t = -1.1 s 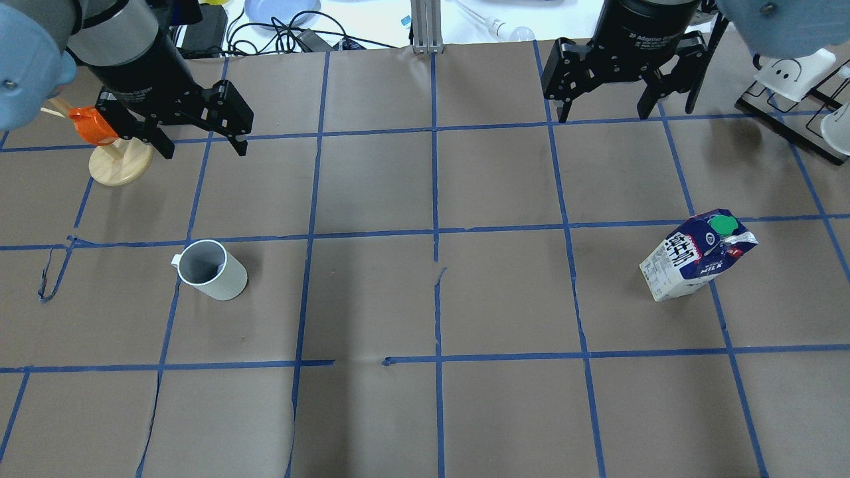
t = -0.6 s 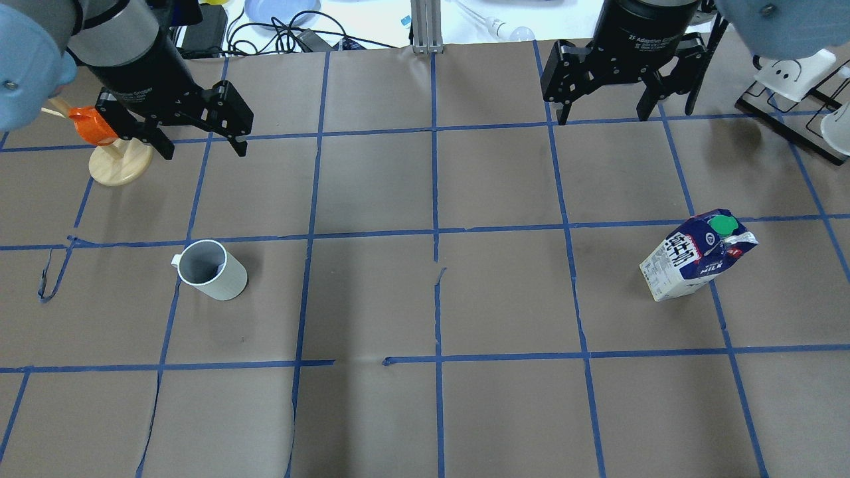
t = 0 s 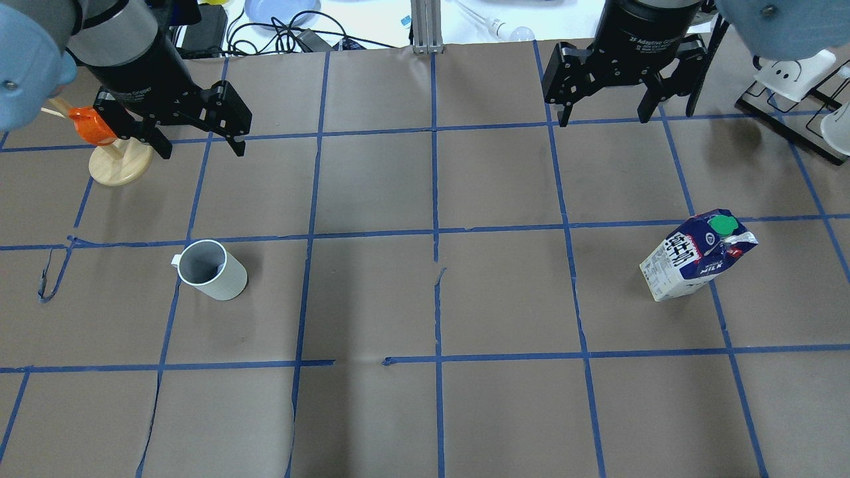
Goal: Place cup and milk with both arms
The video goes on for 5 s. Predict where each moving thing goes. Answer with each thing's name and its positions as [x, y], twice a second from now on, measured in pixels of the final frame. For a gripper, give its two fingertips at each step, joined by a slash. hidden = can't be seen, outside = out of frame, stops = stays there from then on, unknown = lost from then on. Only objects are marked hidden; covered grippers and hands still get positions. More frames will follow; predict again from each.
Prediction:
robot's left gripper: [172, 154]/[239, 150] [171, 154]/[239, 150] [171, 154]/[239, 150] [177, 158]/[244, 153] [179, 158]/[245, 154] [175, 160]/[242, 156] [151, 178]/[214, 169] [125, 249]/[182, 231] [144, 278]/[196, 259] [157, 285]/[207, 266] [171, 284]/[206, 271]
robot's right gripper: [565, 120]/[639, 117] [565, 122]/[639, 119] [565, 123]/[639, 120] [565, 123]/[639, 120] [565, 123]/[639, 120] [565, 123]/[639, 120] [567, 118]/[641, 116] [590, 124]/[662, 118] [661, 163]/[722, 151] [690, 222]/[739, 209] [690, 242]/[730, 231]

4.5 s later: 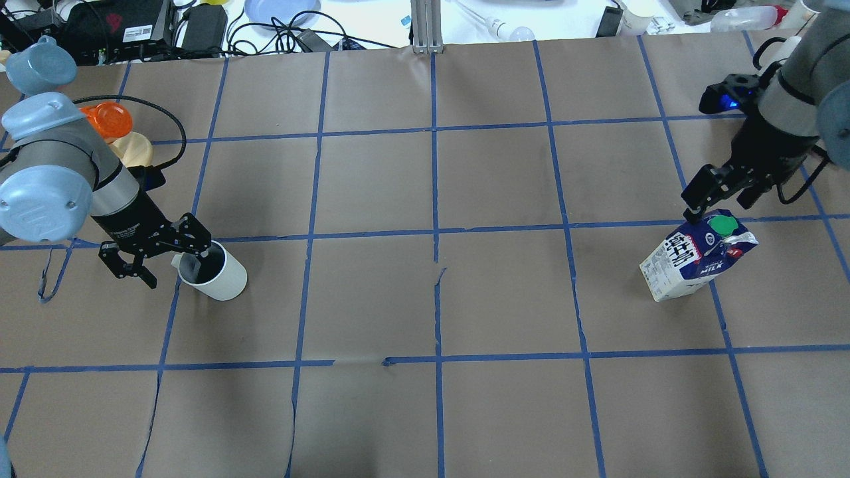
white mug: [211, 270] [211, 264] [210, 259] [234, 217] [275, 163] [332, 178] [413, 214] [425, 220] [425, 211] stops
blue and white milk carton: [695, 255] [696, 253] [698, 252] [695, 230] [679, 198] [616, 185] [525, 172] [508, 171] [490, 191] [480, 198] [477, 197]
robot's left gripper: [157, 285]/[206, 266] [168, 285]/[207, 270] [183, 266]/[186, 265] [195, 213]/[197, 211] [270, 168]/[273, 167] [351, 194]/[353, 192] [401, 224]/[403, 223] [408, 221]/[410, 219] [382, 217]/[410, 200] [313, 187]/[359, 165] [272, 170]/[323, 151]
robot's right gripper: [690, 217]/[740, 203] [689, 242]/[731, 231] [701, 234]/[722, 229] [708, 211]/[729, 207] [655, 168]/[678, 165] [563, 144]/[586, 144] [511, 147]/[533, 148] [494, 158]/[516, 159] [480, 175]/[501, 175] [473, 179]/[496, 180] [466, 153]/[521, 153]

